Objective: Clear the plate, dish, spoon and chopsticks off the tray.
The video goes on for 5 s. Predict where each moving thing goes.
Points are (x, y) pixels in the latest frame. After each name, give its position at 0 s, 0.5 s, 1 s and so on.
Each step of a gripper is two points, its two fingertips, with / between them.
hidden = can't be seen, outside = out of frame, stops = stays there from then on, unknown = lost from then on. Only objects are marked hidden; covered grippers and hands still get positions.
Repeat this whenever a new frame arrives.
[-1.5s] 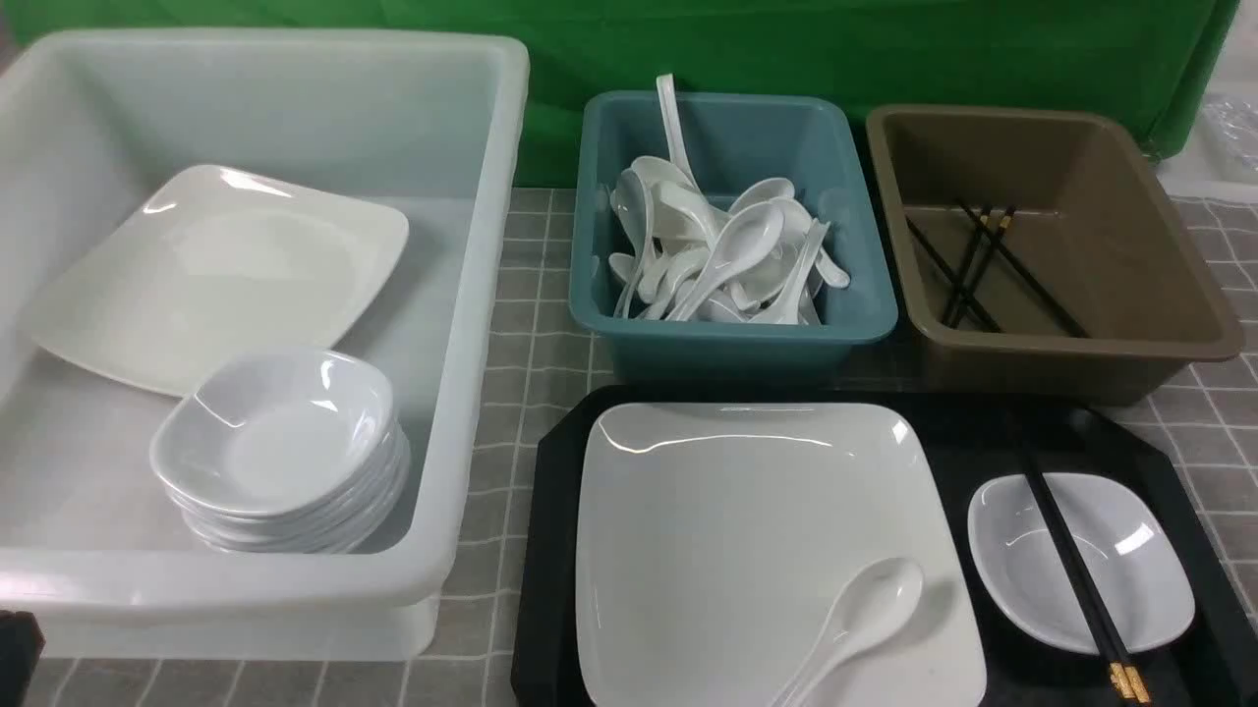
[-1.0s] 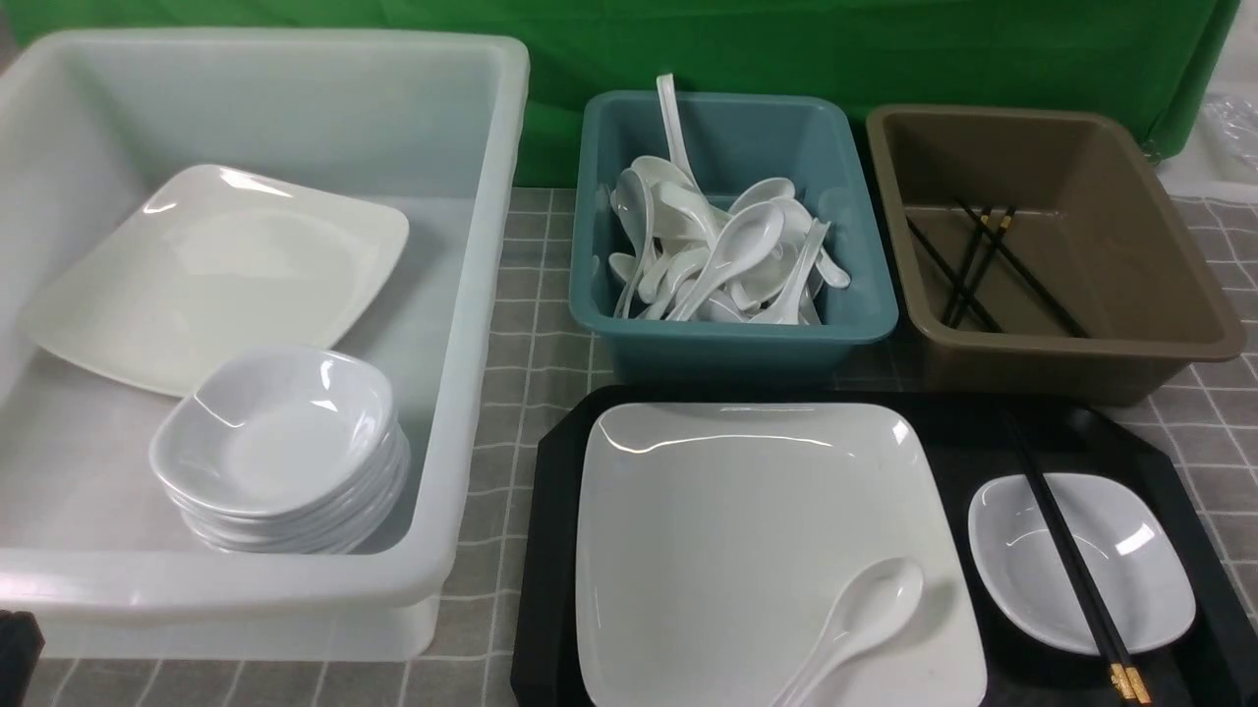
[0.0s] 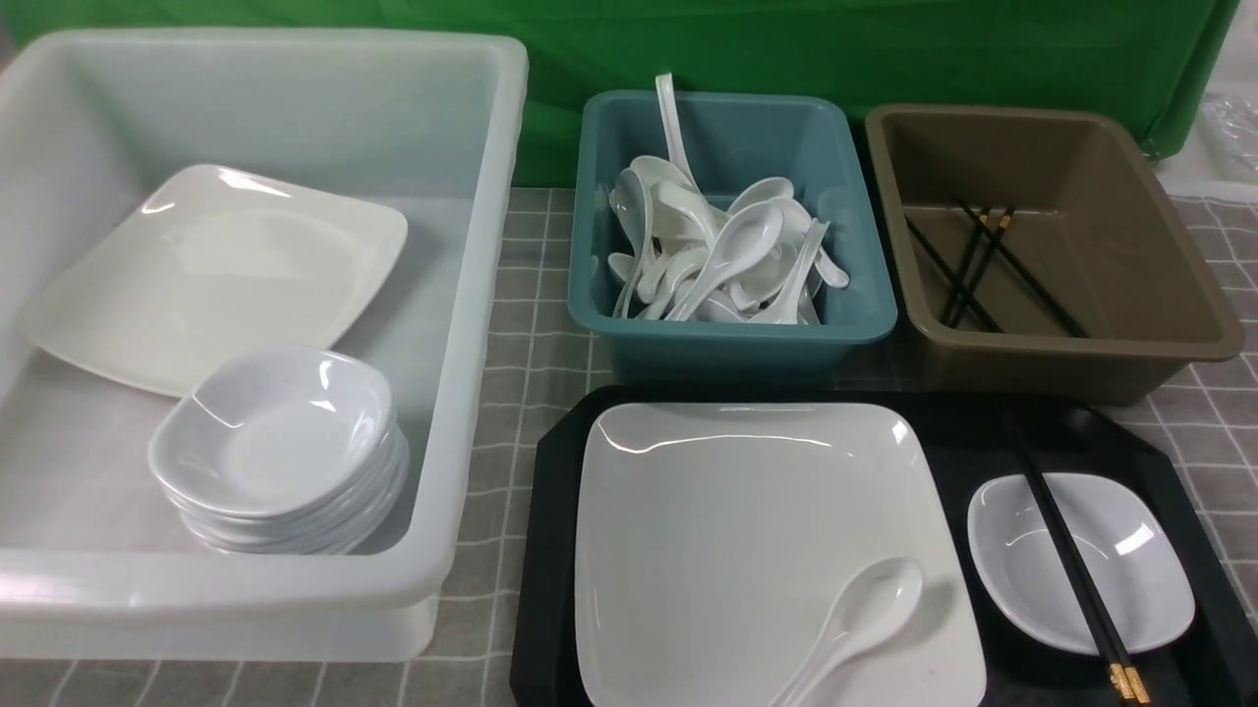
black chopsticks with gold ends: (1075, 560) (1075, 560) (1075, 560) (1075, 560) (1075, 560) (1076, 559) (1079, 558) (1063, 554) (1042, 130) (1050, 247) (1052, 271)
robot's left gripper: outside (102, 440)/(104, 441) (436, 484)/(437, 485) (391, 457)/(392, 458) (300, 447)/(301, 448) (257, 508)/(259, 509) (259, 514)/(260, 515) (240, 457)/(241, 459) (163, 311)/(165, 313) (216, 404)/(218, 406) (229, 436)/(230, 438)
robot's right gripper: outside outside outside outside (1147, 568)/(1177, 564) (1057, 604)/(1118, 598) (1067, 611)/(1095, 607) (1078, 615)/(1097, 604) (1011, 170)/(1030, 170) (990, 235)/(1045, 243) (1029, 439)/(1067, 420)

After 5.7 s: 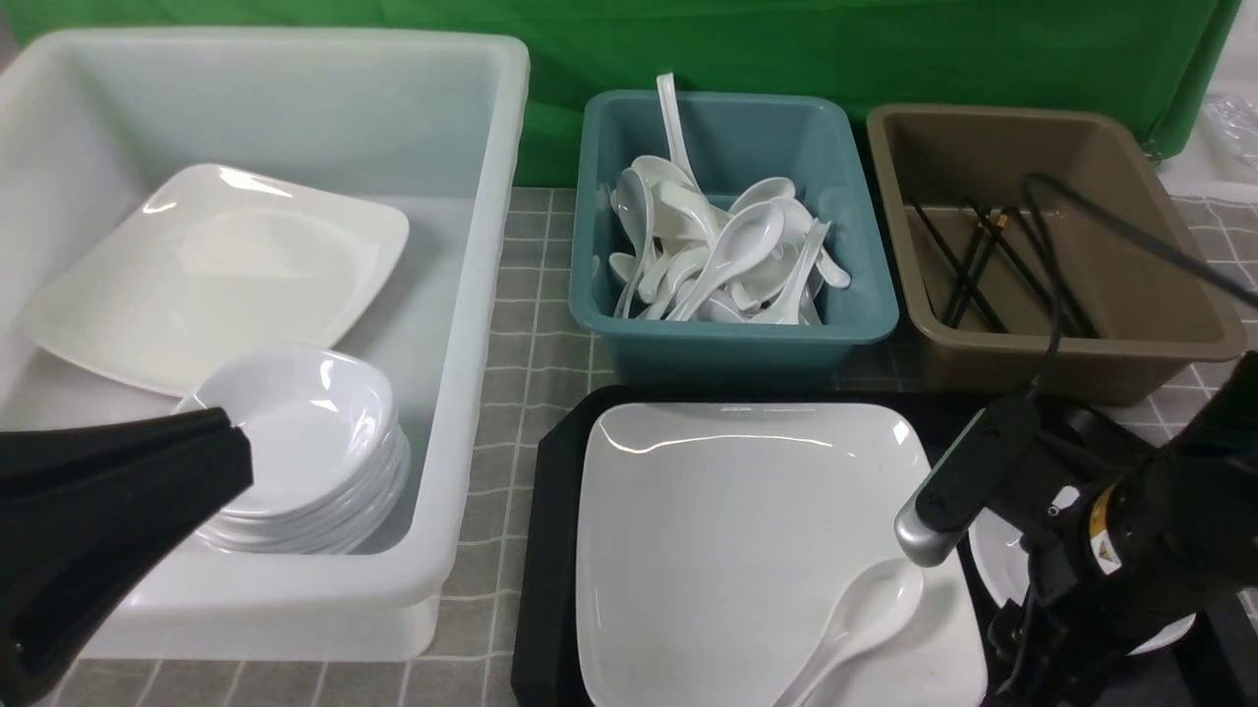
small white dish: (1079, 562) (1080, 561) (1072, 535) (969, 442) (642, 424) (315, 406) (257, 409) (266, 417) stops
robot's left gripper: (231, 447)/(233, 449) (240, 472)/(241, 474) (239, 471)/(241, 473) (157, 464)/(158, 465) outside outside outside (241, 531)/(242, 532) (730, 599)/(731, 600) (814, 643)/(845, 675) (790, 639)/(822, 678)
robot's right gripper: (1017, 653)/(1066, 580) (1011, 669)/(1043, 604) (1038, 629)/(1049, 606) (907, 403)/(916, 393) (265, 320)/(270, 305) (240, 462)/(247, 436) (344, 402)/(377, 319) (923, 382)/(941, 363) outside outside outside

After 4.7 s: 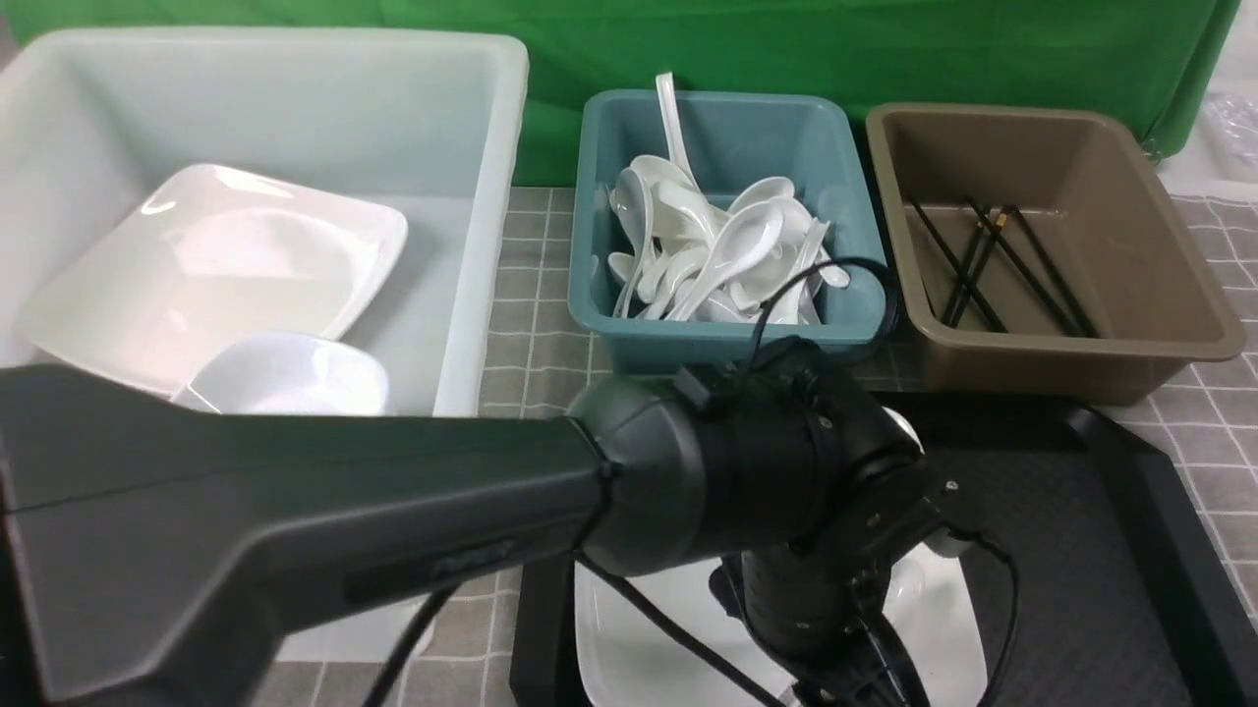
white soup spoon: (851, 632) hidden hidden (718, 272) (733, 280) (748, 287) stops
square white plate: (774, 562) (774, 562) (774, 562) (774, 562) (774, 562) (774, 562) (774, 562) (777, 561) (791, 555) (623, 430) (409, 276)
robot's left gripper: (782, 638)/(829, 693) (810, 658)/(818, 668) (814, 248)/(821, 253) (669, 183)/(719, 226) (671, 517)/(671, 523) (633, 622)/(616, 704) (621, 661)/outside (640, 653)/outside (693, 697)/outside (671, 632)/(670, 640) (385, 315)/(386, 323)

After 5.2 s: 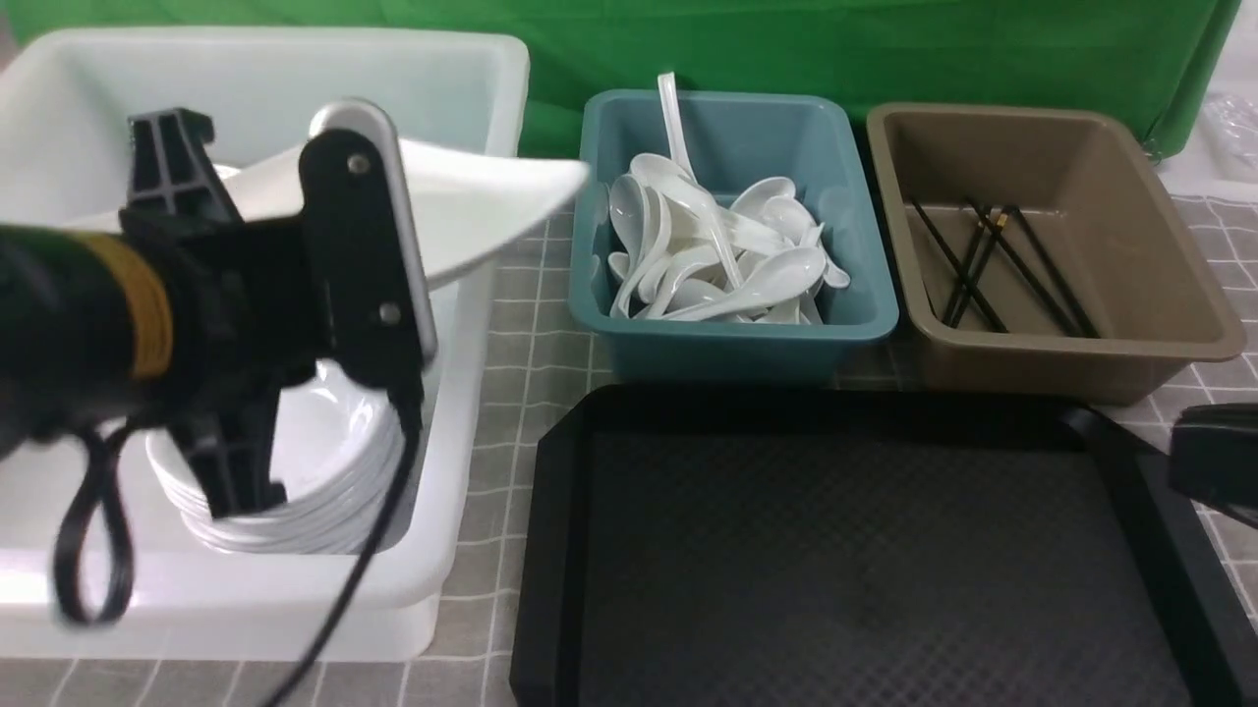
square white plate: (338, 224) (228, 218) (230, 246) (224, 255) (223, 259) stops
robot's left gripper: (306, 298)/(308, 305) (233, 248)/(234, 253) (253, 297)/(254, 302) (256, 281)/(263, 328) (247, 232)/(296, 308) (48, 75)/(50, 76) (69, 435)/(71, 436) (143, 562)/(144, 563) (140, 573)/(142, 574) stops
robot's right gripper: (1183, 447)/(1187, 444) (1162, 492)/(1166, 488) (1165, 507)/(1169, 502) (1152, 561)/(1156, 555) (1153, 582)/(1157, 575) (1165, 559)/(1170, 551) (1158, 533)/(1163, 526) (1231, 472)/(1239, 465) outside outside outside

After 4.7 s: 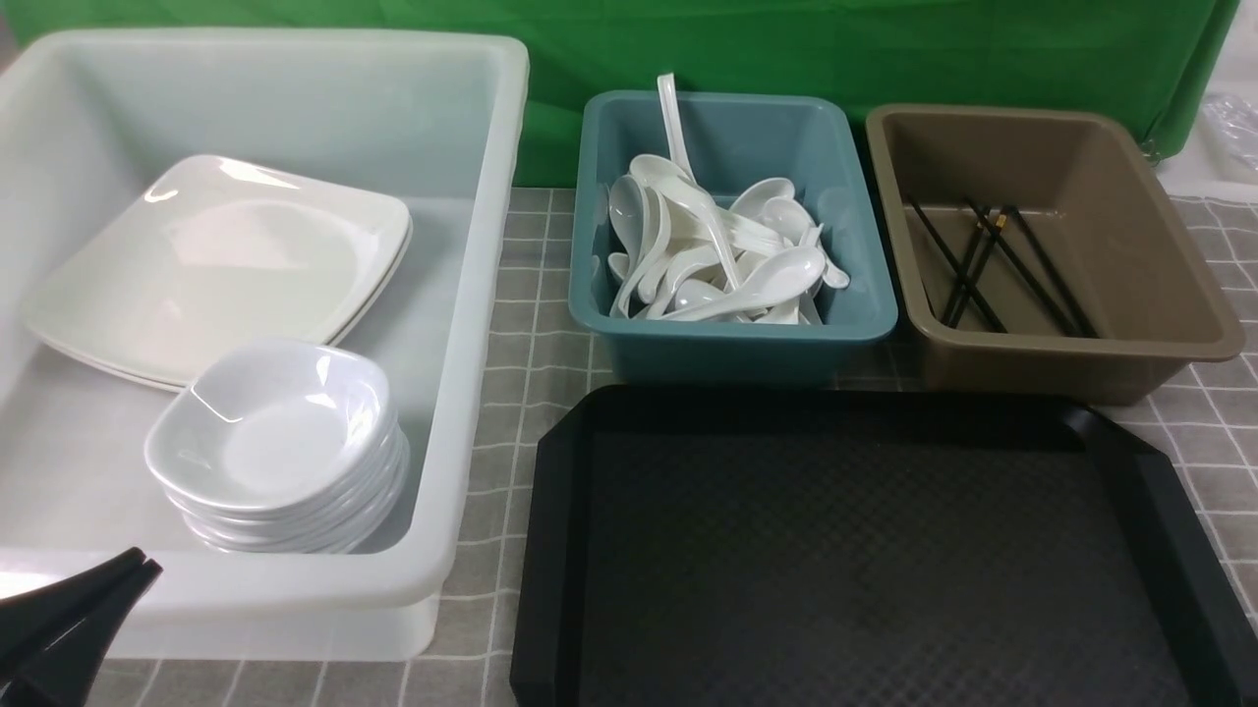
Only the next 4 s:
robot's left gripper: (140, 572)/(141, 574) (140, 572)/(141, 574) (134, 564)/(136, 566) outside (21, 632)/(23, 632) outside outside stops

